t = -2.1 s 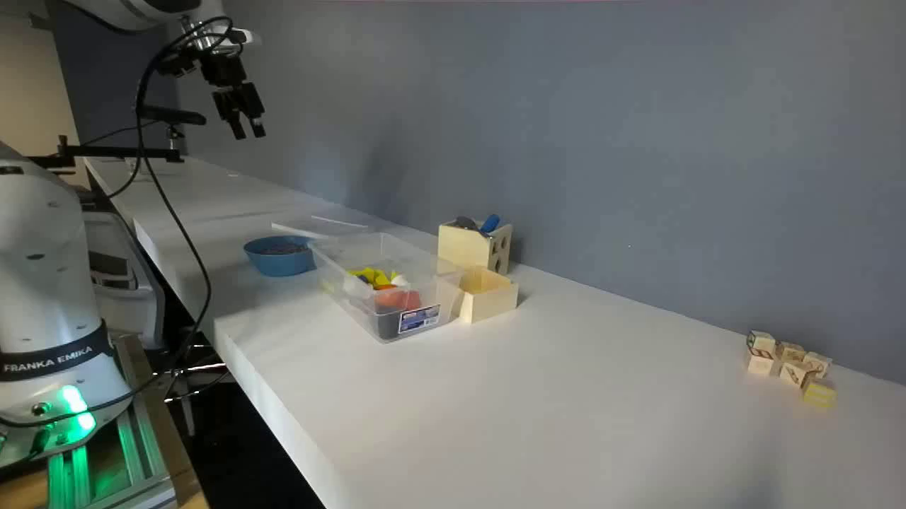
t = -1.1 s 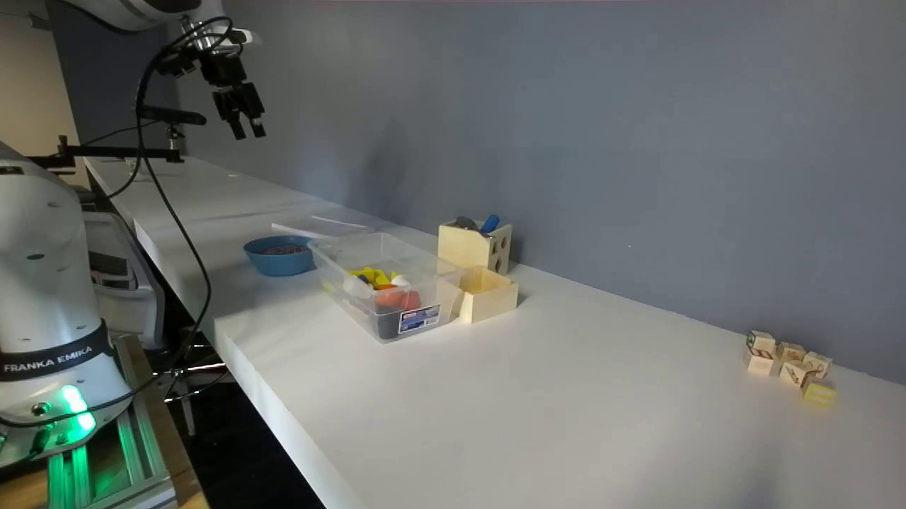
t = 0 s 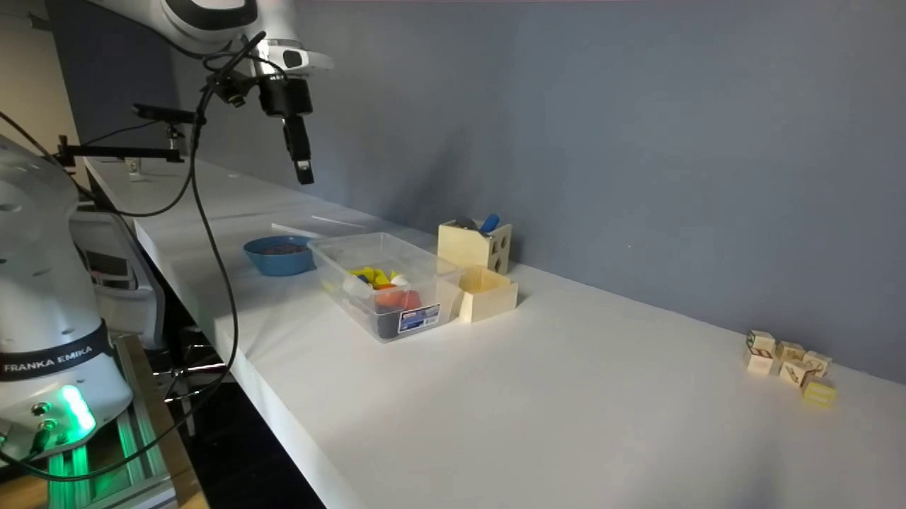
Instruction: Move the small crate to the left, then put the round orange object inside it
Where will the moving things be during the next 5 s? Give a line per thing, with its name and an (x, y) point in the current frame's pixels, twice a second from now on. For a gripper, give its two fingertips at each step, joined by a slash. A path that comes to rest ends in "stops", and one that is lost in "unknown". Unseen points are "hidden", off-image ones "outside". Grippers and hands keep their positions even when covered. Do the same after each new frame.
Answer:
gripper: (309, 183)/(306, 181) (317, 187)/(312, 185) (353, 228)/(330, 217) (390, 216)/(365, 206) (416, 206)/(391, 197) (478, 189)/(449, 183) (481, 195)/(453, 189) (468, 231)/(443, 221) (466, 261)/(443, 250) (458, 273)/(443, 265) (453, 282)/(450, 280)

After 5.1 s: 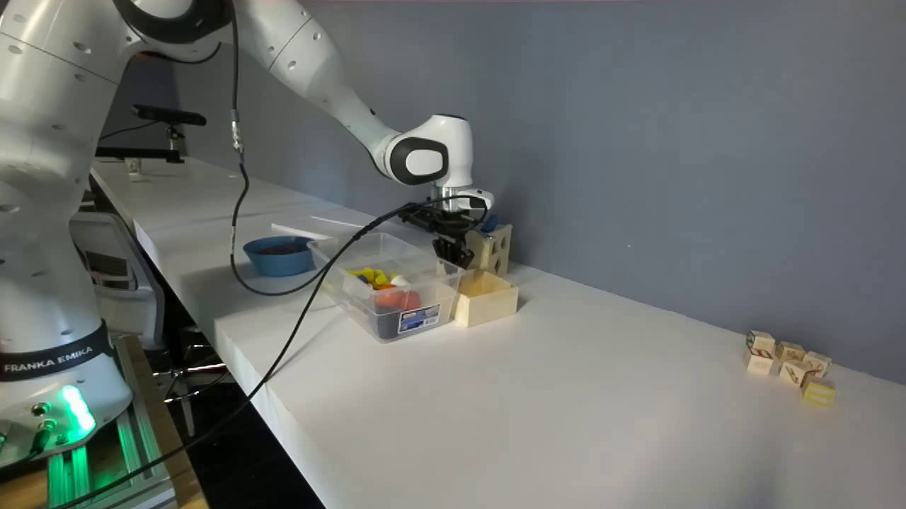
small wooden crate: (480, 297) (495, 304) (514, 242) (481, 210) (449, 178) (423, 173) (402, 185) (390, 200) (390, 221) (390, 234) (390, 238)
gripper: (453, 284)/(451, 283) (472, 307)/(471, 307) (500, 247)/(499, 247) (476, 154)/(475, 155) (425, 164)/(424, 164) (420, 172)/(419, 172) (394, 184)/(392, 185) (362, 205)/(360, 205) (363, 231)/(361, 231) (373, 227)/(371, 227) (375, 229)/(372, 229)

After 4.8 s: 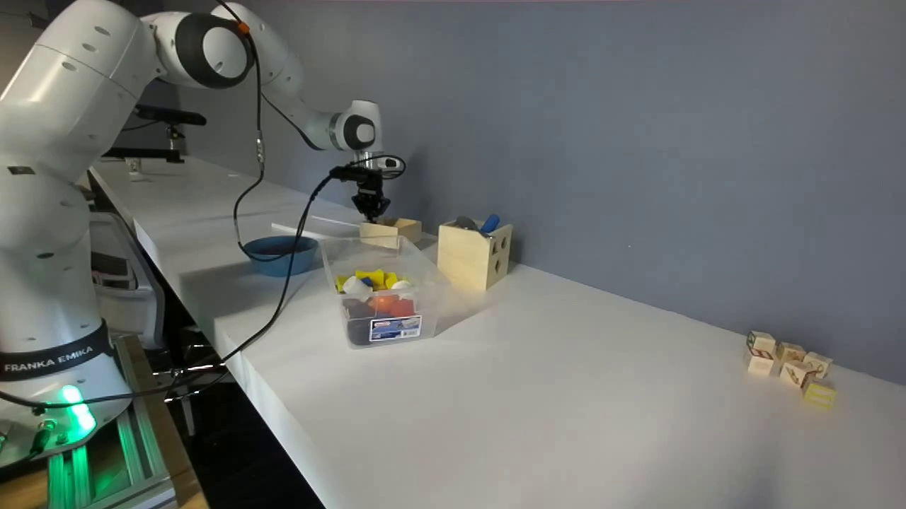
gripper: (373, 228)/(372, 227) (380, 227)/(370, 226) (398, 203)/(381, 202) (402, 202)/(386, 201) (378, 217)/(369, 216) (334, 237)/(342, 235) (328, 240)/(341, 236) (341, 239)/(350, 241) (344, 248)/(350, 250) (371, 243)/(373, 242) (388, 270)/(384, 265)

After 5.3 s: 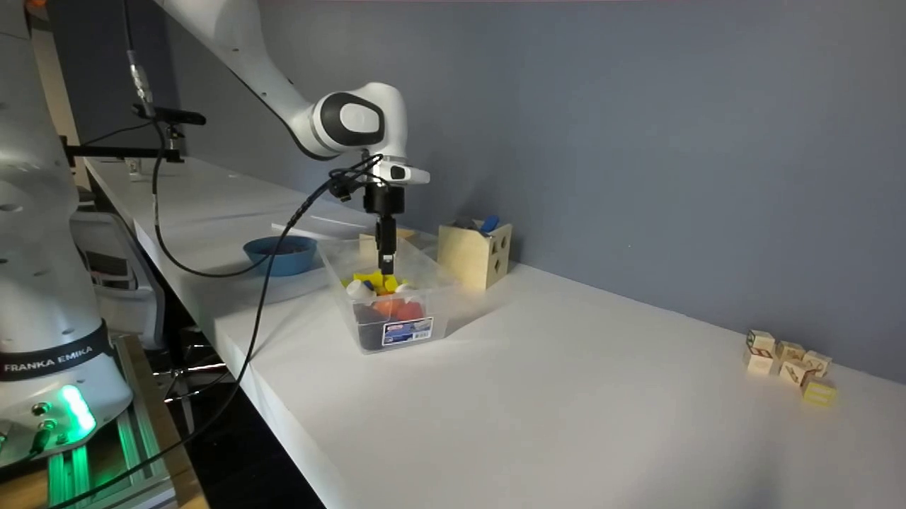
orange ball: (389, 308) (389, 308) (389, 308) (388, 308) (390, 308) (389, 307) (388, 307) (388, 307) (386, 300) (379, 265) (370, 211)
gripper: (388, 273)/(385, 268) (401, 282)/(396, 275) (399, 301)/(392, 292) (391, 309)/(385, 301) (387, 305)/(383, 300) (391, 287)/(380, 282) (389, 294)/(378, 289) (397, 302)/(389, 297) (395, 304)/(390, 300) (385, 264)/(380, 259) (375, 201)/(369, 196)

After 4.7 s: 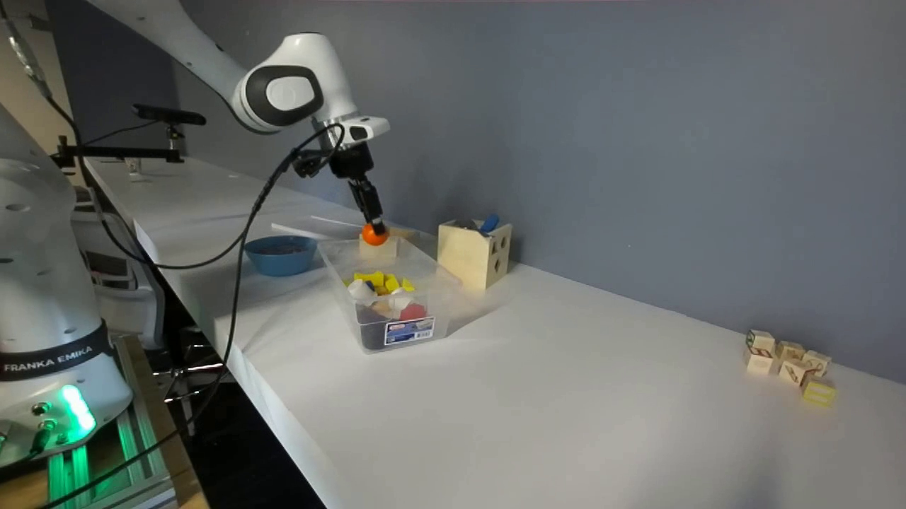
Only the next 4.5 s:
orange ball: (374, 233) (368, 195) (375, 197) (378, 167) (389, 194) (388, 214) (391, 217) (395, 222) hidden hidden
gripper: (381, 232)/(375, 226) (374, 193)/(368, 190) (380, 194)/(375, 191) (383, 162)/(375, 161) (394, 193)/(386, 190) (394, 213)/(386, 212) (399, 214)/(390, 212) (402, 221)/(393, 220) (407, 232)/(398, 230) (413, 209)/(397, 207)

